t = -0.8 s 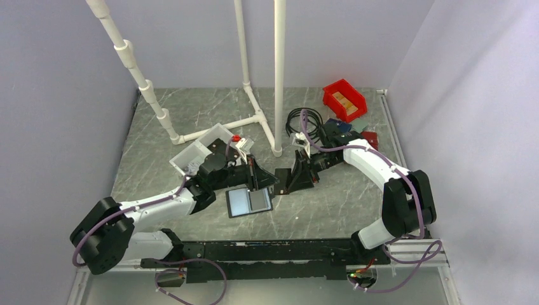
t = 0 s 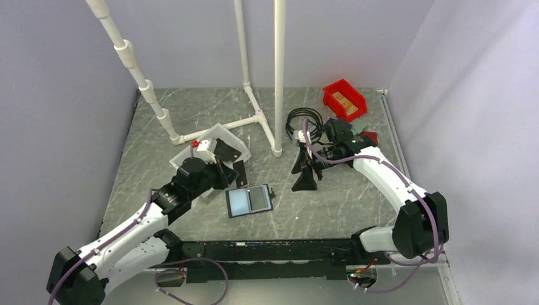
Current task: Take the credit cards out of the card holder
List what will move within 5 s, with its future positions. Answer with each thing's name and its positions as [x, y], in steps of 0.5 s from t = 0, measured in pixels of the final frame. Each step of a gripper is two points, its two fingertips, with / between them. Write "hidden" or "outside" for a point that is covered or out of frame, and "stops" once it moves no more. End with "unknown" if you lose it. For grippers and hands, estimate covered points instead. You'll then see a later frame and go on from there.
black credit card: [240, 174] [231, 157] [224, 148] [220, 146] [218, 144] [219, 146] stops
robot's left gripper: [238, 172]/[238, 172] [229, 155]/[229, 155] [225, 145]/[225, 145] [221, 143]/[221, 143] [220, 142]/[220, 142] [222, 141]/[222, 140] [215, 144]/[221, 138] [203, 140]/[222, 133] [196, 155]/[217, 159] [181, 162]/[205, 166] [178, 162]/[203, 166]
robot's right gripper: [292, 189]/[292, 173] [292, 188]/[292, 172] [293, 188]/[292, 172] [292, 188]/[292, 172] [293, 188]/[292, 172] [293, 188]/[292, 172] [293, 188]/[293, 171] [298, 183]/[299, 166] [323, 164]/[334, 146] [348, 142]/[371, 134] [350, 138]/[373, 131]

